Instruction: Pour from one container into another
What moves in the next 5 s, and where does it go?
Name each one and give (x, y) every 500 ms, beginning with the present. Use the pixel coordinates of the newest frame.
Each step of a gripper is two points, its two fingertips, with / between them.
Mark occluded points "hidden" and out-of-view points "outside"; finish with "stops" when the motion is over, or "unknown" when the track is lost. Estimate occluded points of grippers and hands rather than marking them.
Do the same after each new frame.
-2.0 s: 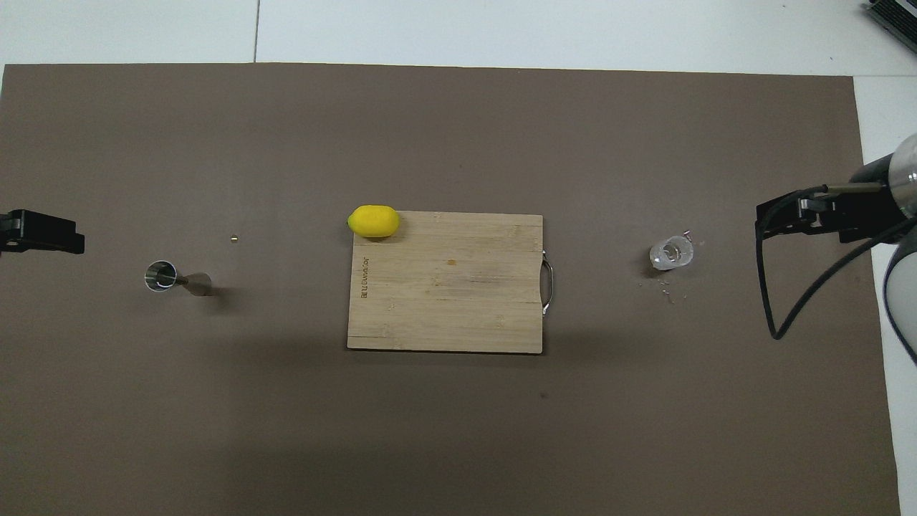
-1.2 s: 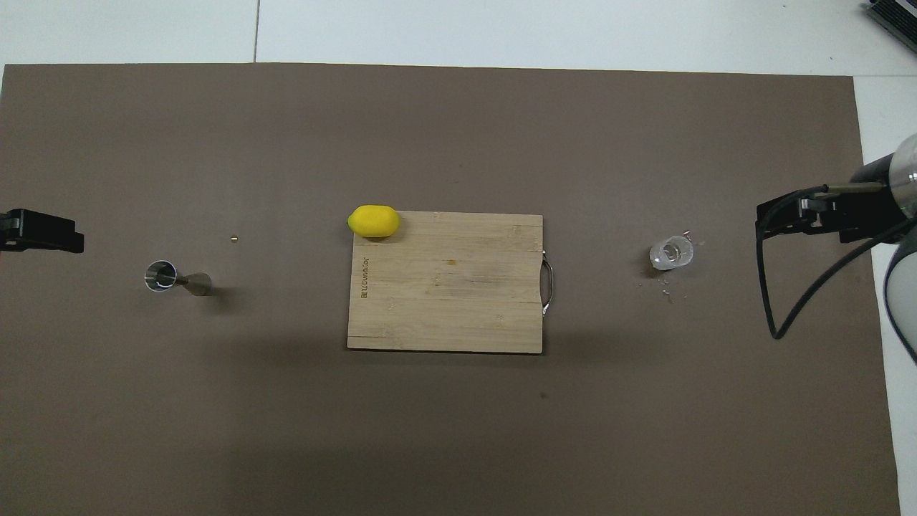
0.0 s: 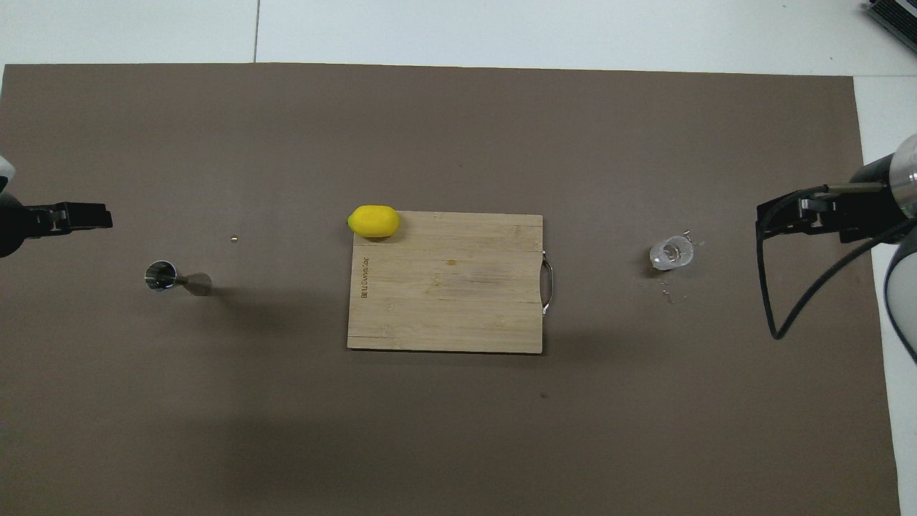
robot's left gripper: (102, 218)/(34, 228) (135, 213)/(75, 228) (131, 200)/(72, 217) (156, 195)/(97, 212) (200, 168)/(137, 179) (214, 183)/(160, 191) (201, 203)/(161, 202) (159, 235)/(136, 210) (139, 275)/(135, 224) (126, 302)/(128, 246) (144, 313)/(139, 255)

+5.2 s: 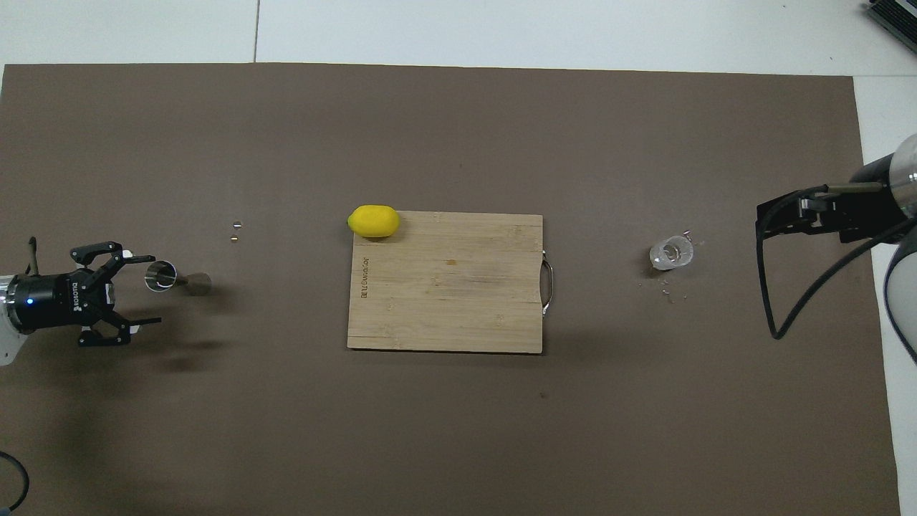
steel jigger: (176, 280) (176, 280) (176, 280) (176, 280) (177, 281) (179, 282) (203, 271) (269, 266) (355, 265) (438, 264) (472, 270)
robot's left gripper: (156, 316)/(151, 260) (171, 310)/(162, 255) (177, 314)/(168, 260) (181, 312)/(172, 261) (180, 296)/(173, 263) (179, 291)/(174, 263) (197, 281)/(194, 252) (273, 275)/(274, 244) (370, 284)/(370, 253) (455, 276)/(450, 245) (489, 278)/(481, 248)

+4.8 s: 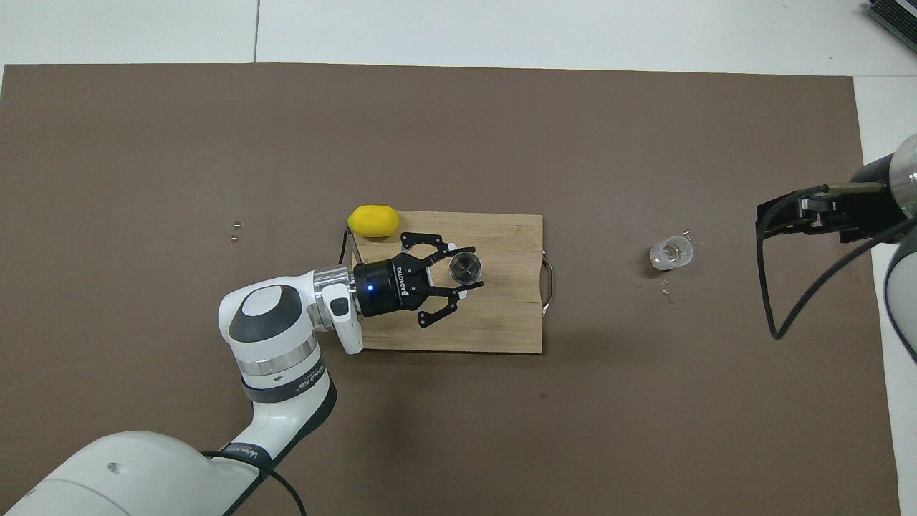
clear shot glass: (671, 254) (671, 254) (671, 254) (671, 254) (671, 254) (671, 254) (671, 254) (671, 254) (671, 254) (671, 253) (645, 246)
robot's left gripper: (481, 278)/(474, 248) (495, 279)/(486, 250) (491, 281)/(482, 252) (492, 285)/(480, 250) (452, 273)/(430, 223) (395, 282)/(380, 230) (318, 301)/(314, 249) (210, 302)/(217, 248) (135, 282)/(152, 226) (92, 267)/(111, 204) (102, 254)/(108, 186)
robot's right gripper: (841, 233)/(762, 230) (841, 233)/(762, 230) (841, 233)/(762, 231) (845, 233)/(776, 212) (823, 263)/(785, 213) (768, 263)/(753, 210) (732, 263)/(723, 213) (696, 274)/(687, 227) (674, 274)/(666, 231) (663, 268)/(658, 242) (642, 258)/(637, 230)

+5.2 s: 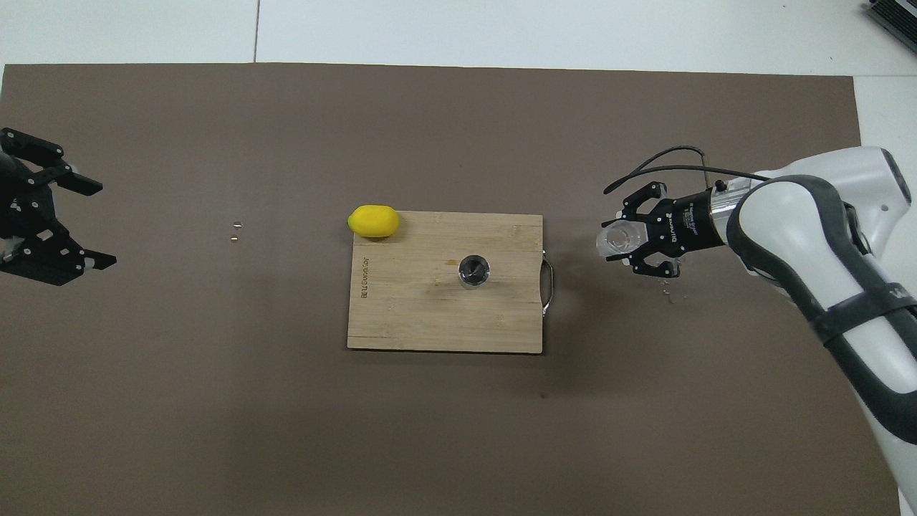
clear shot glass: (619, 239) (570, 237) (518, 238) (503, 248) (495, 257) hidden hidden hidden hidden hidden hidden
robot's left gripper: (104, 259)/(91, 191) (91, 246)/(33, 216) (96, 230)/(24, 231) (103, 245)/(32, 248) (105, 245)/(33, 248) (92, 238)/(17, 240) (80, 232)/(2, 235) (89, 232)/(11, 233) (78, 232)/outside (78, 230)/outside (78, 225)/outside
robot's right gripper: (609, 256)/(605, 227) (557, 251)/(555, 220) (512, 254)/(512, 223) (507, 266)/(498, 236) (512, 262)/(499, 233) (510, 262)/(494, 235) (508, 263)/(490, 236) (513, 258)/(494, 233) (514, 257)/(494, 233) (516, 255)/(495, 232) (508, 263)/(490, 237)

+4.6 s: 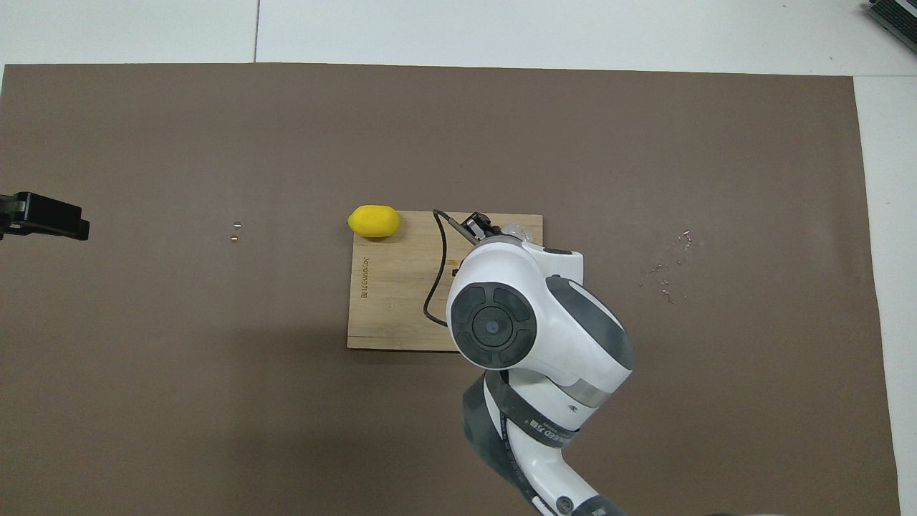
clear shot glass: hidden hidden (517, 242) (573, 239) (625, 246) (656, 257) (662, 262) stops
robot's right gripper: (516, 255)/(495, 231) (507, 264)/(490, 237) (518, 260)/(509, 230) (567, 253)/(564, 223) (624, 264)/(623, 236) (649, 274)/(646, 248) (661, 281)/(657, 236) (687, 270)/(678, 215) (690, 279)/(653, 235) (749, 245)/(685, 220) (835, 232)/(754, 214)

